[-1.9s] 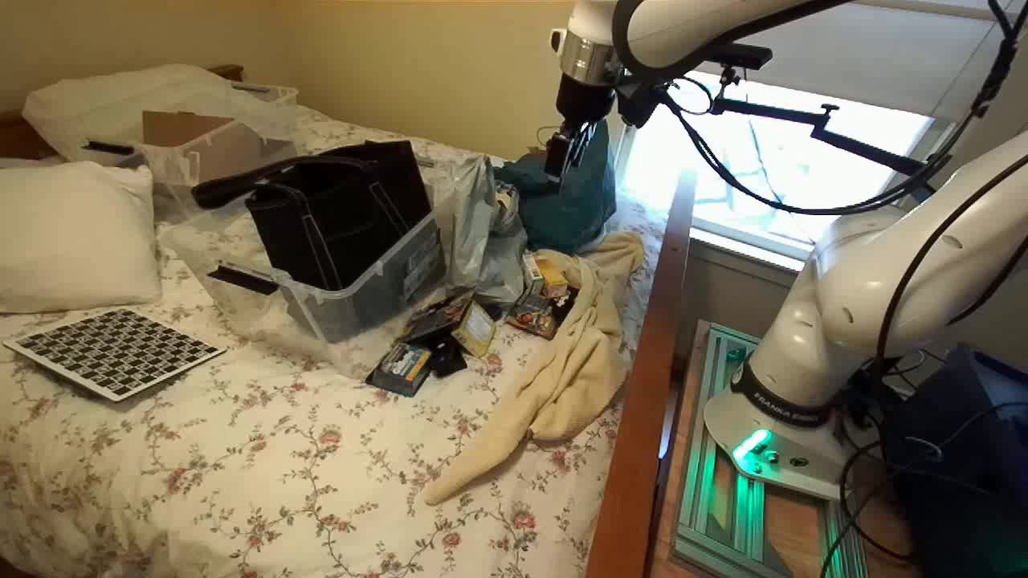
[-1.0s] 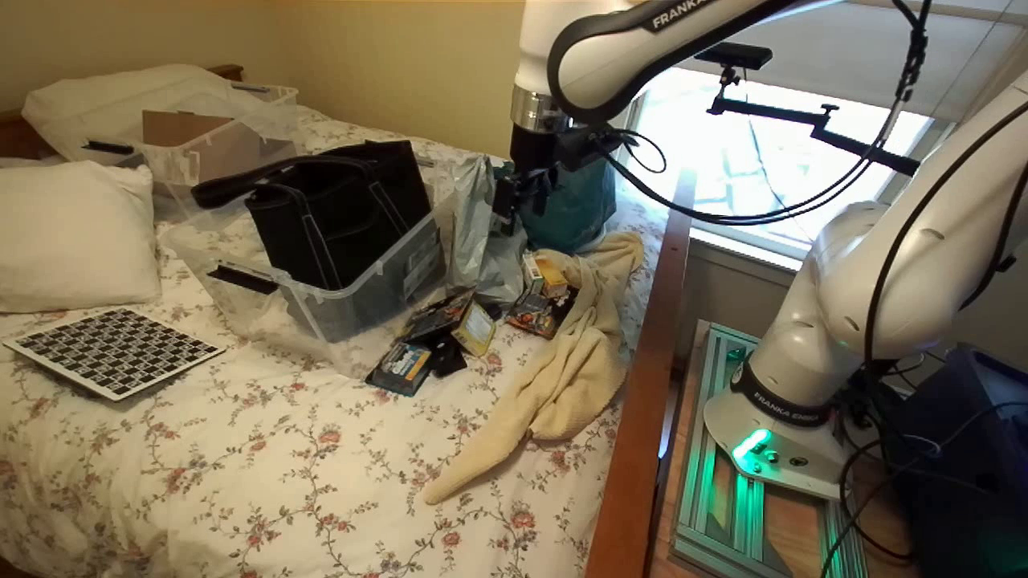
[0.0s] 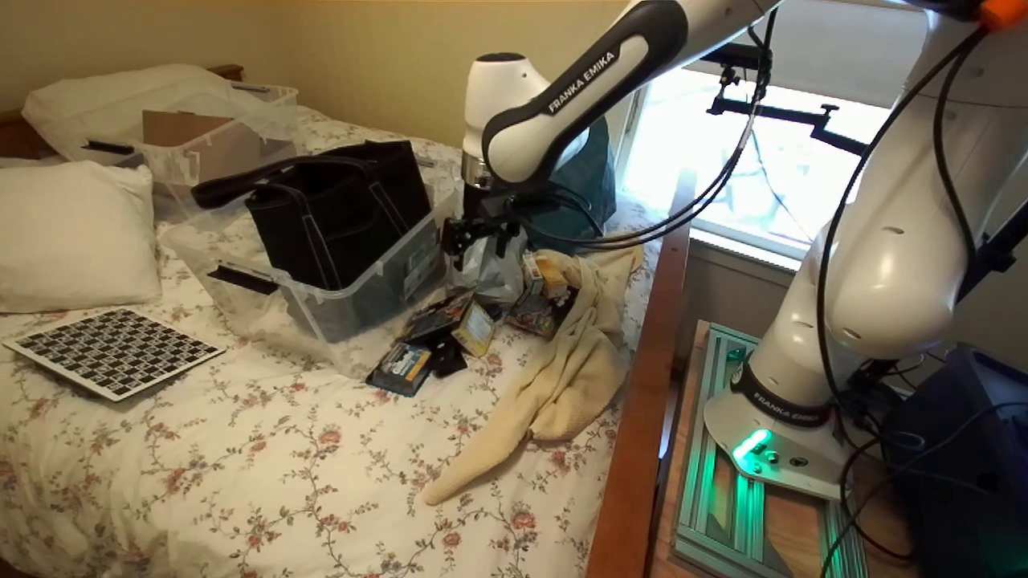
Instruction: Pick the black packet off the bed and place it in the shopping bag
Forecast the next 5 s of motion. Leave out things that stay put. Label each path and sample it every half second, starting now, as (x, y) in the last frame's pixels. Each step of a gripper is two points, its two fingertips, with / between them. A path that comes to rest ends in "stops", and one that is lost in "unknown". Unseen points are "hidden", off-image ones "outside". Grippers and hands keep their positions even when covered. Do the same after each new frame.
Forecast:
gripper: (498, 255)/(459, 267) (498, 238)/(462, 254) (498, 254)/(457, 263) (496, 268)/(454, 272) (490, 273)/(447, 274) (491, 290)/(450, 292) (481, 299)/(443, 295) (467, 308)/(451, 306) (456, 299)/(452, 298) (453, 293)/(451, 293) (464, 282)/(462, 282)

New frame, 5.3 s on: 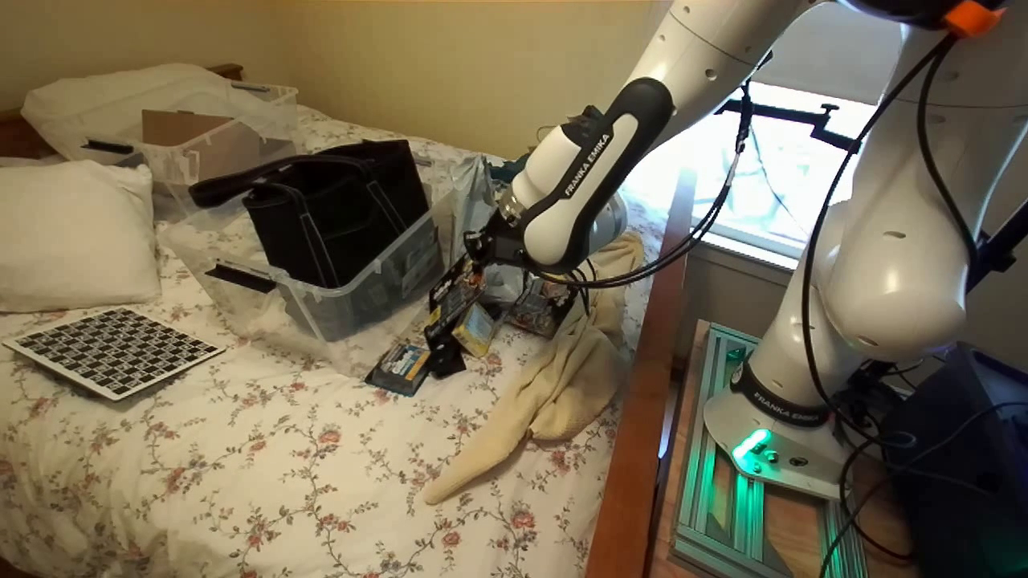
black printed packet: (456, 299) (471, 284) (471, 271) (471, 258) (471, 241) (471, 224) (472, 205) (466, 176) (450, 150) (425, 137) (411, 130)
gripper: (476, 269)/(474, 269) (495, 260)/(494, 260) (489, 254)/(488, 254) (481, 232)/(480, 232) (480, 200)/(478, 200) (483, 202)/(481, 202) (486, 178)/(485, 178) (484, 148)/(482, 148) (469, 118)/(467, 117) (443, 102)/(441, 101) (428, 94)/(426, 94)

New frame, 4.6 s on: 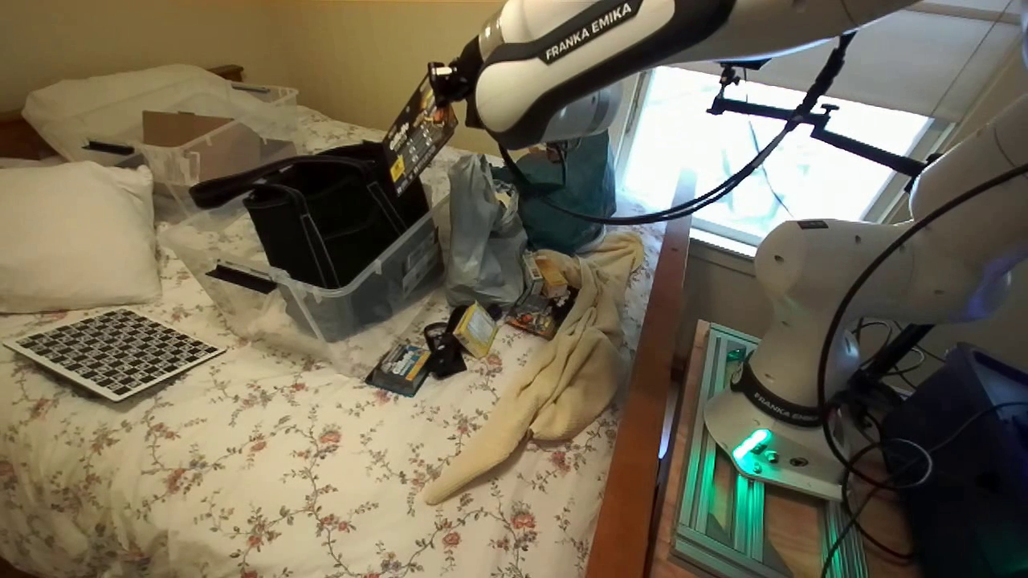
black printed packet: (419, 135) (409, 129) (411, 128) (409, 130) (398, 136) (392, 143) (386, 151) (375, 158) (363, 167) stops
gripper: (439, 99)/(437, 99) (427, 94)/(425, 94) (438, 94)/(436, 93) (429, 82)/(427, 81) (418, 88)/(416, 88) (413, 88)/(411, 87) (404, 99)/(402, 99) (392, 102)/(390, 101) (379, 114)/(377, 114) (375, 124)/(373, 123) (374, 123)/(372, 122)

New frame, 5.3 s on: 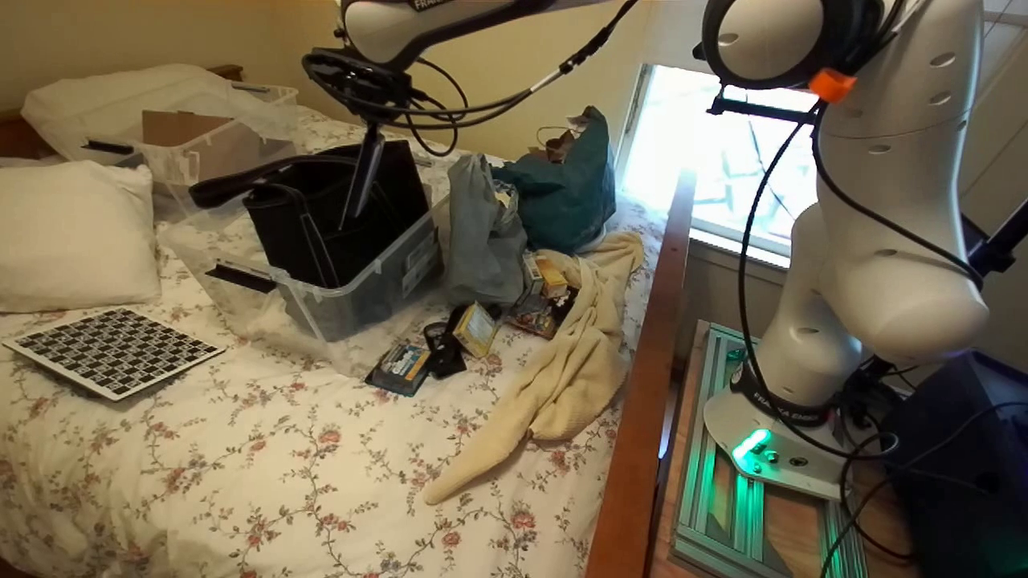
black printed packet: (363, 177) (366, 183) (366, 183) (367, 183) (367, 185) (365, 185) (358, 190) (353, 192) (351, 189) (344, 189) (341, 189)
gripper: (375, 132)/(373, 132) (382, 138)/(381, 137) (379, 139)/(378, 139) (380, 139)/(378, 139) (384, 141)/(382, 141) (381, 143)/(379, 143) (371, 154)/(369, 154) (368, 150)/(367, 150) (362, 145)/(362, 145) (355, 149)/(354, 149) (347, 142)/(346, 142)

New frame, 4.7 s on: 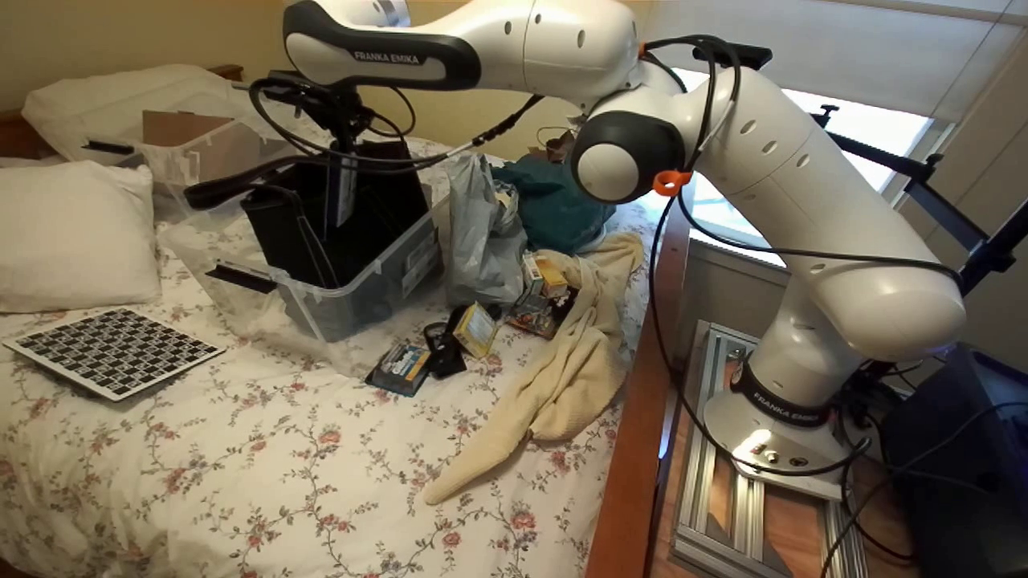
black printed packet: (340, 189) (342, 188) (342, 188) (342, 188) (334, 186) (328, 195) (324, 199) (313, 198) stops
gripper: (347, 145)/(346, 145) (353, 144)/(351, 144) (349, 141)/(346, 141) (355, 146)/(327, 138) (335, 144)/(291, 122) (322, 154)/(278, 128) (321, 158)/(277, 133) (327, 164)/(289, 149) (349, 175)/(303, 167) (353, 173)/(307, 166) (363, 158)/(317, 151)

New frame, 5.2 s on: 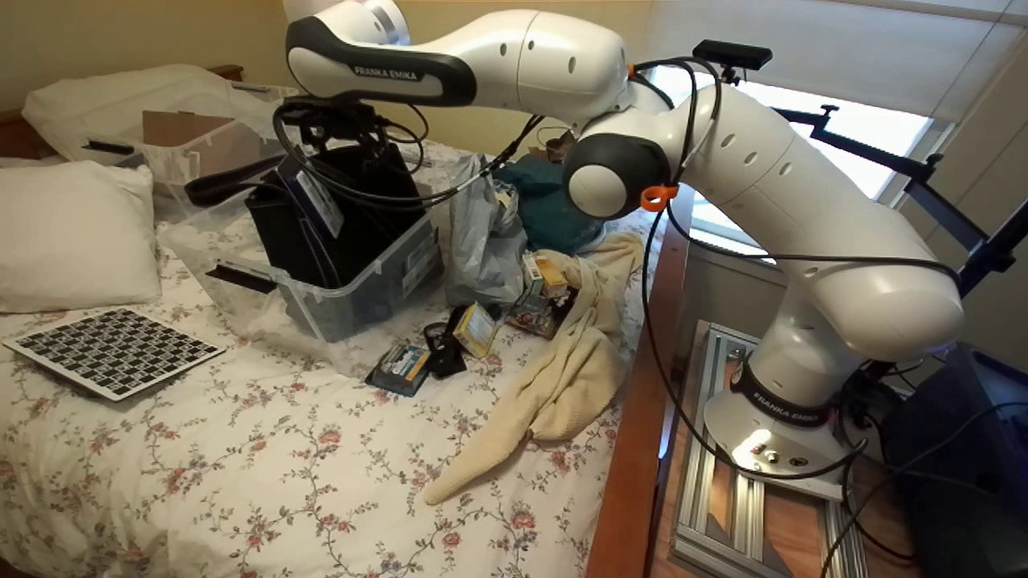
gripper: (374, 162)/(329, 158) (386, 184)/(343, 183) (391, 210)/(349, 210) (393, 221)/(353, 221) (389, 225)/(350, 222) (384, 231)/(358, 227) (372, 228)/(367, 227) (370, 223)/(367, 223) (361, 207)/(359, 207) (363, 203)/(360, 203) (371, 199)/(356, 197)

